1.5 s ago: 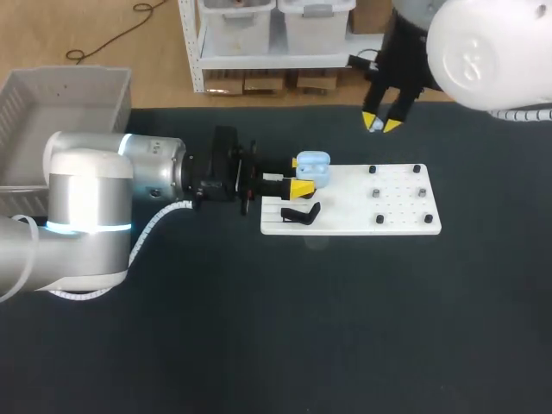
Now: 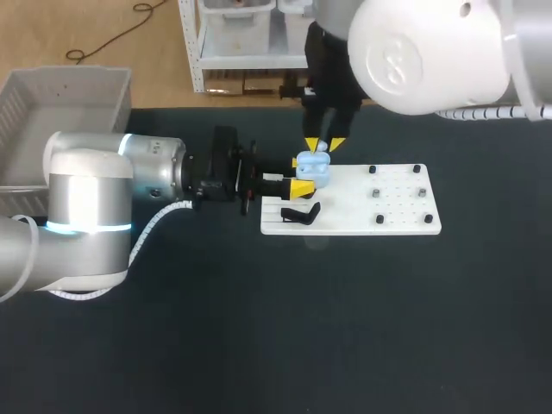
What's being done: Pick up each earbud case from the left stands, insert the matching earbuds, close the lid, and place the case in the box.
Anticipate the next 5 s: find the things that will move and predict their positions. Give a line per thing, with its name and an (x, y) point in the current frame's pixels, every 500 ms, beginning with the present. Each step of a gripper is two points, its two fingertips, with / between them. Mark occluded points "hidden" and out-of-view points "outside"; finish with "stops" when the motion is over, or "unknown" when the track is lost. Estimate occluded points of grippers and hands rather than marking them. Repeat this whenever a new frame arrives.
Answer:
light blue earbud: (321, 148) (316, 153) (312, 157) (311, 160) (309, 163) (308, 166) (307, 169) (307, 169) (307, 169) hidden hidden
robot's right gripper: (316, 149)/(327, 149) (313, 152)/(324, 150) (304, 159)/(314, 157) (306, 163)/(316, 161) (304, 165)/(314, 163) (302, 166)/(312, 164) (288, 154)/(326, 147) (315, 130)/(371, 133) (320, 155)/(375, 158) (319, 162)/(375, 164) (347, 129)/(406, 133)

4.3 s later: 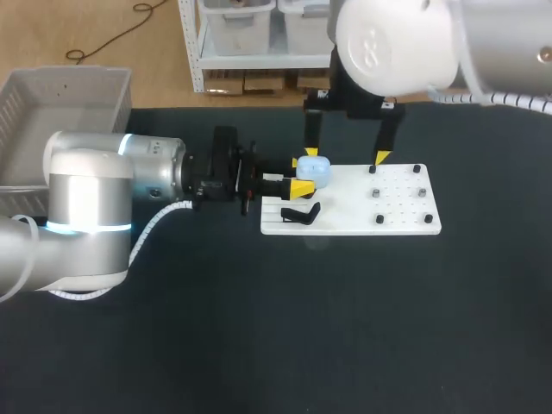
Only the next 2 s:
light blue earbud case: (313, 172) (313, 174) (297, 148) (228, 101) (109, 101)
robot's left gripper: (313, 173)/(313, 184) (313, 173)/(313, 184) (296, 147)/(297, 156) (234, 102)/(236, 111) (98, 102)/(105, 109)
robot's right gripper: (319, 162)/(374, 164) (329, 131)/(386, 135) (364, 144)/(425, 150) (370, 148)/(431, 156) (370, 148)/(431, 155)

